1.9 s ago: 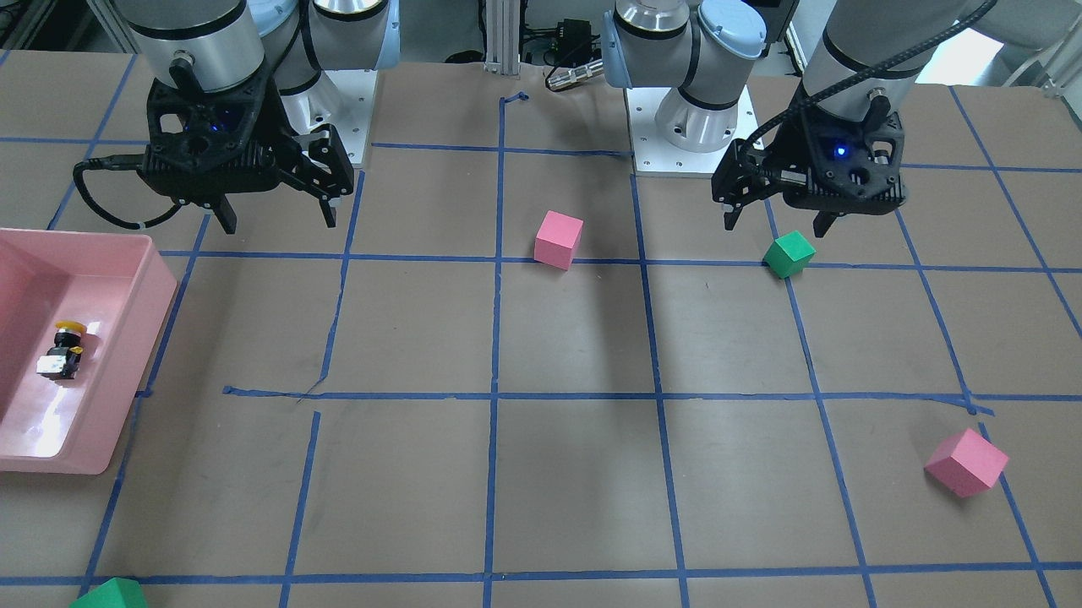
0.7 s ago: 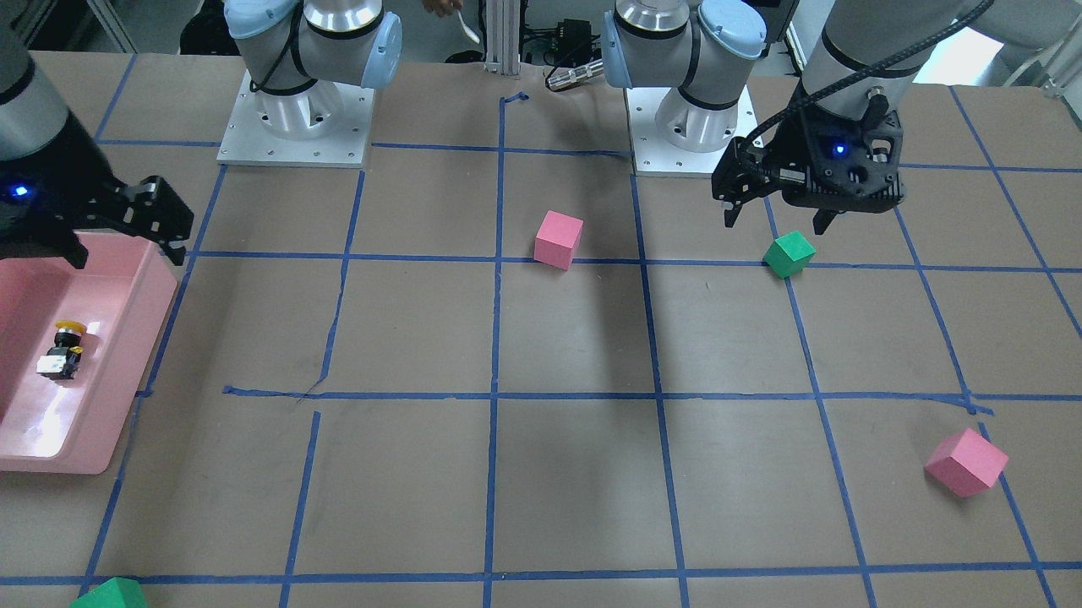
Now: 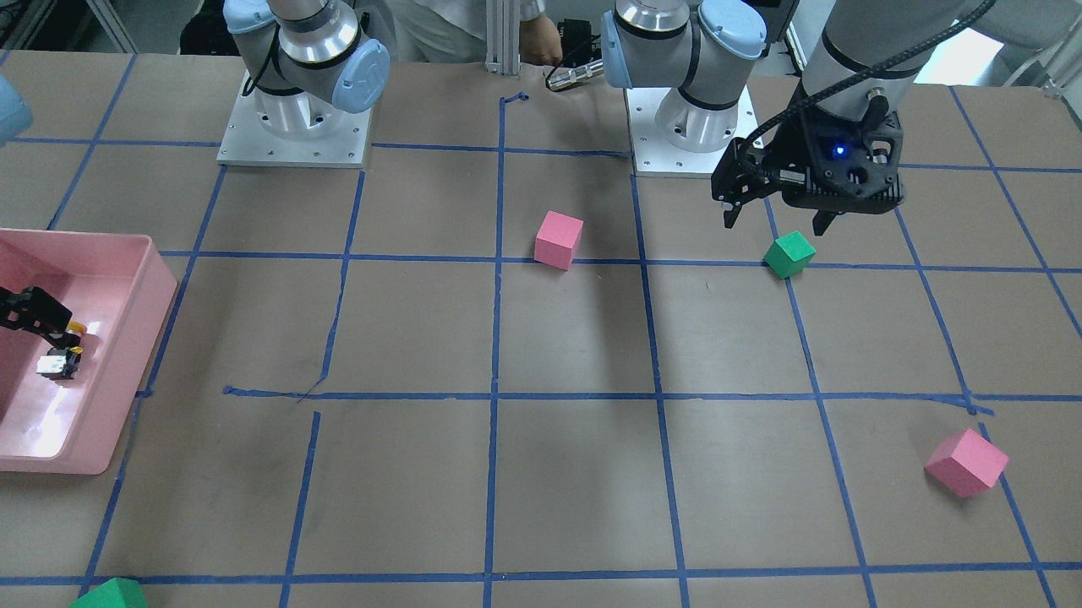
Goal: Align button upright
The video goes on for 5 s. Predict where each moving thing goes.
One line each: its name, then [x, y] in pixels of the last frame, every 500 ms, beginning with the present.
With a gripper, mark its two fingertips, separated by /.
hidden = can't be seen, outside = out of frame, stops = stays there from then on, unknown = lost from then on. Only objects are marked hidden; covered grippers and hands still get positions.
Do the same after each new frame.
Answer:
robot's right gripper: [79, 342]/[7, 340] [83, 355]/[13, 355] [87, 362]/[19, 362] [99, 366]/[32, 366] [125, 360]/[62, 362] [129, 357]/[67, 358] stops

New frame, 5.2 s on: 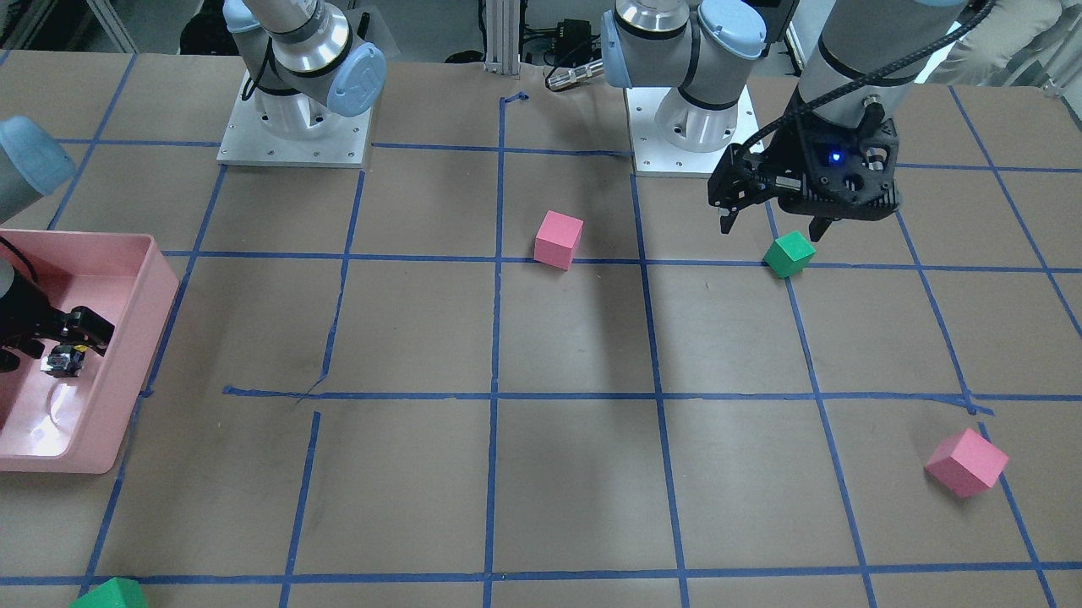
yellow-capped black push button: [63, 350] [63, 350] [63, 350] [63, 350] [64, 349] [67, 347] [66, 345] [54, 338] [42, 331] [79, 332] [274, 360]
robot's right gripper: [123, 350]/[61, 351] [115, 352]/[52, 353] [112, 352]/[48, 352] [114, 354]/[52, 354] [118, 357]/[56, 357] [123, 357]/[62, 357] [117, 360]/[76, 361] [107, 360]/[80, 360] [84, 357]/[56, 358] [88, 349]/[55, 351] [291, 365]/[258, 366]

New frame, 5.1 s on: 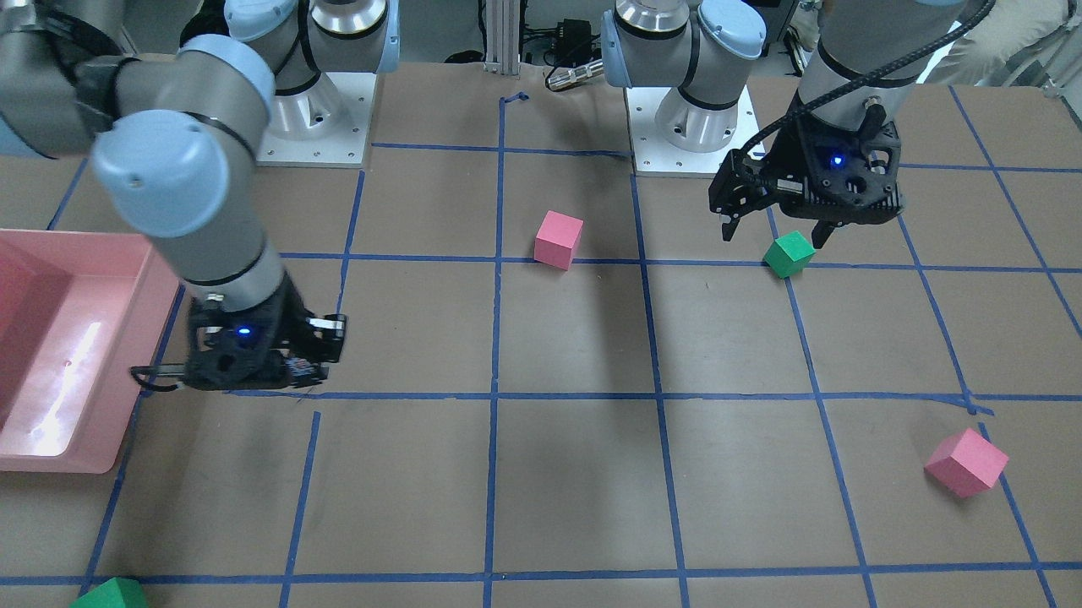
yellow-capped black push button: [299, 363] hidden hidden hidden hidden hidden hidden [506, 361] stops
robot's left gripper: [809, 242]/[728, 236] [809, 242]/[728, 236] [809, 242]/[728, 236] [807, 242]/[726, 235] [808, 241]/[727, 234] [814, 245]/[732, 238] [823, 258]/[740, 253] [793, 300]/[714, 294] [687, 320]/[617, 314] [612, 314]/[547, 309] [557, 317]/[496, 313]
robot's right gripper: [324, 367]/[291, 368] [486, 375]/[457, 376] [529, 379]/[503, 377] [524, 373]/[499, 370] [524, 370]/[499, 368] [537, 369]/[485, 365] [444, 351]/[375, 350] [340, 236]/[256, 240] [343, 197]/[256, 203] stops

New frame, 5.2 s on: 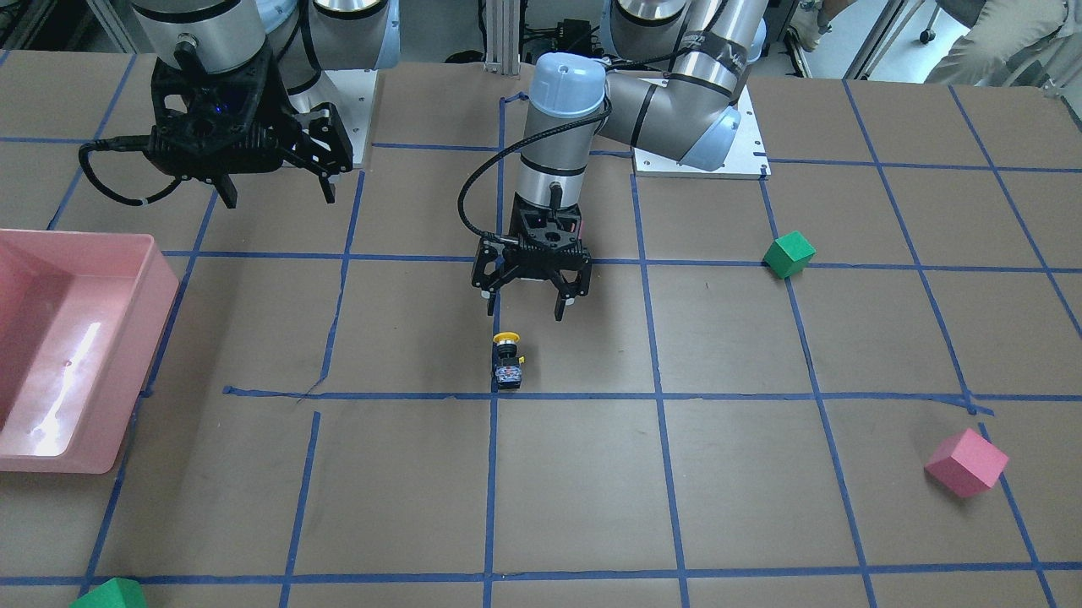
robot's left gripper: [545, 323]/[485, 319] [532, 333]/[478, 332] [521, 345]/[482, 344] [506, 352]/[481, 352] [500, 342]/[474, 345] [506, 343]/[484, 354] [491, 342]/[477, 359] [493, 333]/[481, 352] [493, 335]/[482, 354] [502, 330]/[484, 363] [548, 348]/[525, 395]

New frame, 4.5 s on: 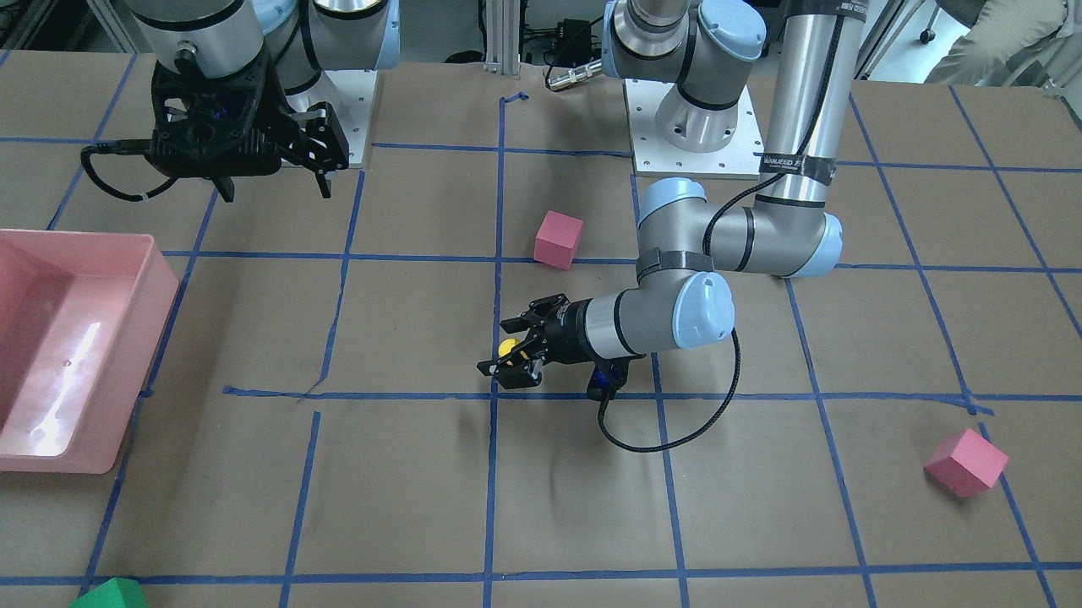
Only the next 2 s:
robot's left gripper: [503, 330]/[485, 364] [551, 349]/[527, 396] [686, 353]/[640, 386] [831, 296]/[753, 303] [825, 246]/[741, 244]

